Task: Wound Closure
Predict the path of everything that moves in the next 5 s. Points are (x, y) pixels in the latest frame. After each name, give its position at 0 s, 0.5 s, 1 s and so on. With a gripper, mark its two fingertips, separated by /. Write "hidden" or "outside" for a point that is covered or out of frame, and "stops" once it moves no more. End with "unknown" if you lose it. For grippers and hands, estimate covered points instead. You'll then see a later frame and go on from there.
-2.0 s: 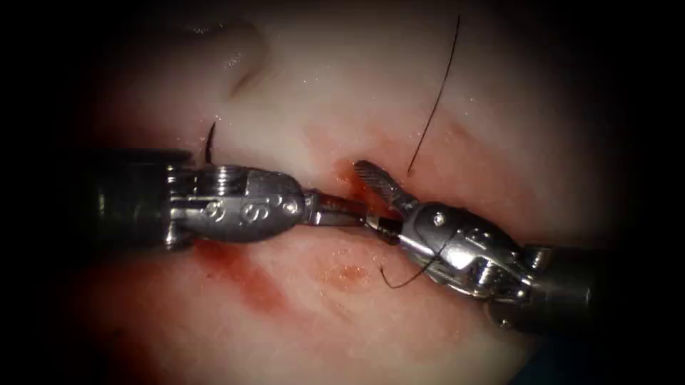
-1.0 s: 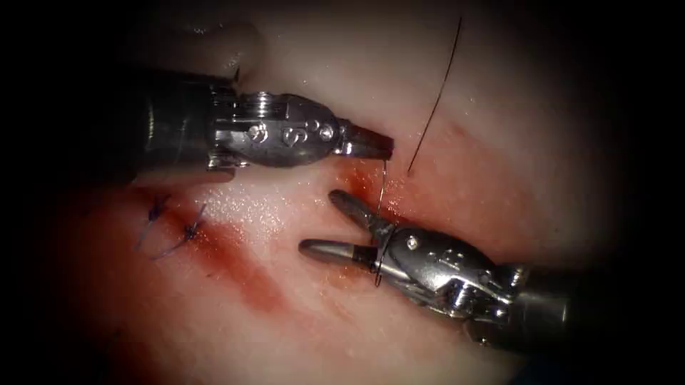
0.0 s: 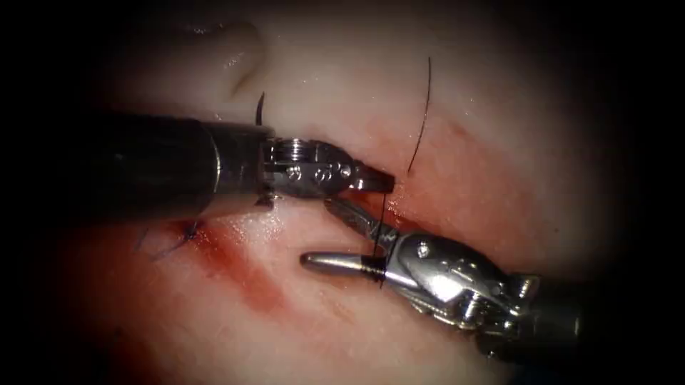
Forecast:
black suture thread: (384, 201) (405, 211) (416, 209) (416, 197) (416, 187) (415, 182) (414, 178) (413, 178) (416, 180) (415, 176) (411, 167)
curved suture needle: (262, 144) (274, 152) (275, 157) (267, 155) (262, 153) (263, 152) (263, 151) (262, 150) (259, 148) (271, 123) (294, 83)
left gripper: (394, 181)/(392, 189) (399, 197)/(396, 206) (395, 207)/(393, 215) (393, 201)/(392, 208) (393, 195)/(392, 202) (397, 189)/(396, 197) (401, 184)/(400, 192) (399, 185)/(397, 193) (394, 184)/(392, 192) (397, 146)/(395, 154) (405, 85)/(404, 92)
right gripper: (326, 202)/(301, 260) (365, 186)/(340, 243) (389, 166)/(362, 219) (401, 144)/(372, 188) (410, 125)/(380, 164) (414, 112)/(383, 148) (417, 99)/(385, 133) (413, 103)/(380, 135) (403, 120)/(387, 136) (392, 149)/(387, 155) (382, 179)/(377, 185)

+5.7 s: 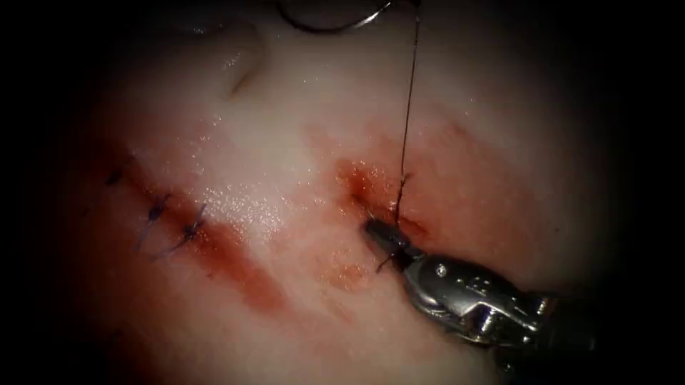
black suture thread: (405, 155) (407, 157) (410, 158) (410, 158) (410, 163) (410, 171) (408, 175) (408, 176) (408, 180) (406, 193) (401, 212)
curved suture needle: (326, 28) hidden hidden hidden hidden hidden hidden hidden (347, 78) (287, 150) (235, 175)
left gripper: (417, 0)/(416, 5) outside outside outside outside outside outside outside (448, 52)/(445, 61) (392, 133)/(390, 143) (376, 198)/(375, 207)
right gripper: (368, 221)/(364, 227) (373, 244)/(368, 250) (377, 266)/(372, 272) (356, 283)/(351, 290) (341, 297)/(335, 304) (332, 310)/(326, 318) (323, 316)/(318, 324) (347, 292)/(331, 328) (374, 251)/(349, 308) (379, 177)/(365, 204) (378, 149)/(374, 157)

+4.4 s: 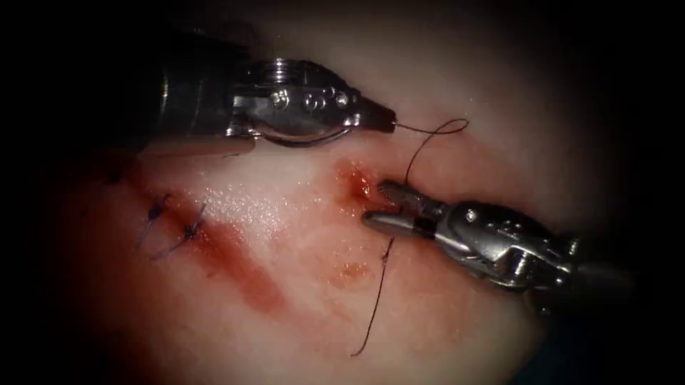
black suture thread: (407, 188) (401, 211) (400, 215) (400, 220) (397, 240) (395, 247) (393, 250) (391, 256) (393, 254) (401, 241) (396, 239)
curved suture needle: (300, 143) (237, 175) (229, 175) (229, 175) (230, 177) (231, 178) (231, 179) (231, 180) (229, 181) (232, 196) (259, 246)
left gripper: (396, 118)/(394, 127) (377, 197)/(376, 205) (371, 205)/(370, 212) (371, 208)/(370, 216) (370, 212)/(369, 221) (369, 219)/(367, 228) (369, 222)/(367, 231) (368, 222)/(366, 232) (365, 227)/(363, 236) (351, 258)/(349, 267) (327, 330)/(326, 338)
right gripper: (379, 186)/(363, 218) (380, 140)/(376, 148) (369, 185)/(367, 194) (357, 232)/(359, 242) (345, 269)/(382, 321) (344, 303)/(385, 349) (345, 315)/(378, 352) (343, 334)/(364, 358) (356, 330)/(362, 338) (395, 277)/(401, 285) (407, 194)/(411, 201)

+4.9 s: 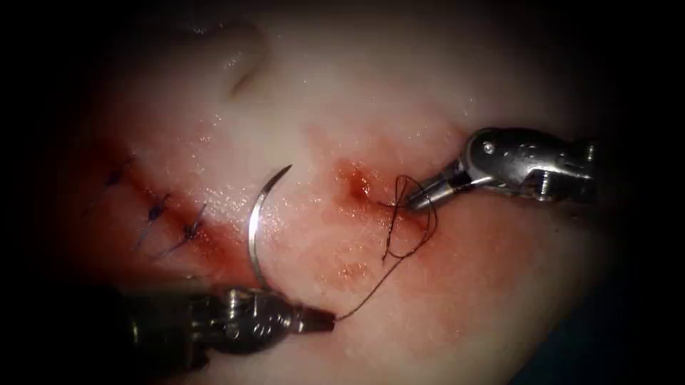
black suture thread: (398, 237) (387, 246) (383, 250) (381, 248) (384, 243) (390, 240) (397, 231) (405, 213) (413, 202) (411, 200) (408, 190)
curved suture needle: (253, 227) (287, 324) (253, 370) (212, 375) (191, 372) (164, 358) (123, 292) (173, 178) (226, 106) (244, 113) (257, 137)
left gripper: (335, 317)/(334, 326) (295, 384)/(293, 384) outside outside outside outside outside (351, 247)/(351, 258) (389, 154)/(389, 164) (389, 156)/(389, 165) (395, 181)/(394, 190)
right gripper: (406, 202)/(410, 209) (411, 164)/(414, 171) (412, 150)/(415, 159) (412, 136)/(415, 145) (416, 127)/(418, 136) (431, 114)/(430, 130) (456, 106)/(447, 142) (450, 133)/(435, 181) (412, 157)/(400, 199) (404, 159)/(396, 187) (407, 137)/(396, 162)

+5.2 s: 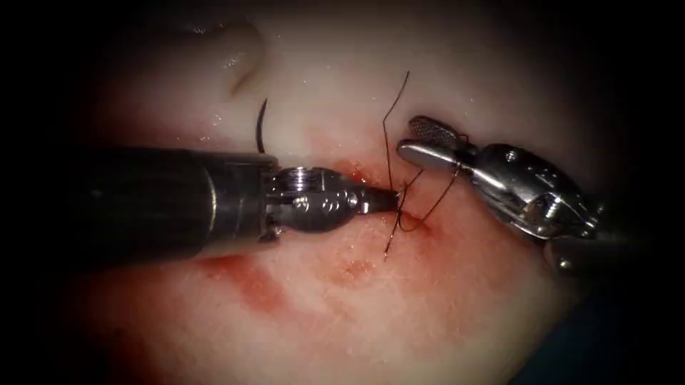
black suture thread: (407, 184) (402, 182) (398, 180) (403, 183) (409, 188) (404, 186) (408, 171) (404, 171) stops
curved suture needle: (261, 151) (262, 153) (260, 155) (245, 143) (227, 127) (245, 68) (287, 16) hidden hidden hidden hidden
left gripper: (398, 197)/(398, 205) (399, 199)/(398, 207) (397, 200)/(396, 209) (383, 187)/(382, 196) (365, 171)/(364, 180) (361, 90)/(359, 99) (368, 12)/(366, 21) outside outside outside outside
right gripper: (411, 122)/(398, 148) (407, 106)/(378, 134) (380, 99)/(349, 125) (388, 119)/(369, 137) (401, 147)/(398, 154) (400, 195)/(397, 203) (409, 234)/(407, 242) (388, 257)/(385, 265) (370, 282)/(367, 290) (362, 307)/(359, 315) (363, 315)/(360, 323)

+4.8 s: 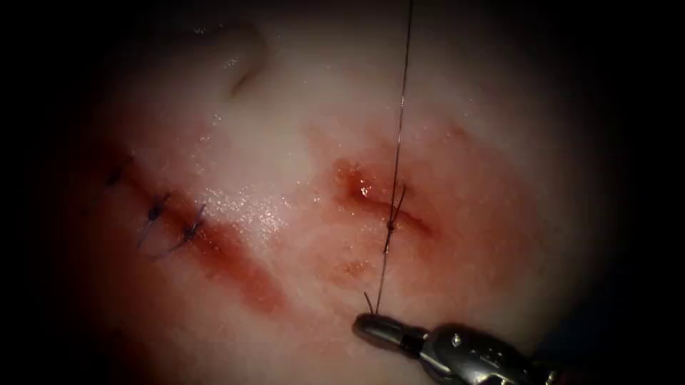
right gripper: (358, 319)/(354, 326) (371, 310)/(368, 319) (396, 298)/(385, 326) (421, 285)/(403, 334) (430, 254)/(407, 311) (417, 194)/(393, 243) (397, 152)/(373, 196) (373, 143)/(349, 187) (357, 143)/(333, 186) stops

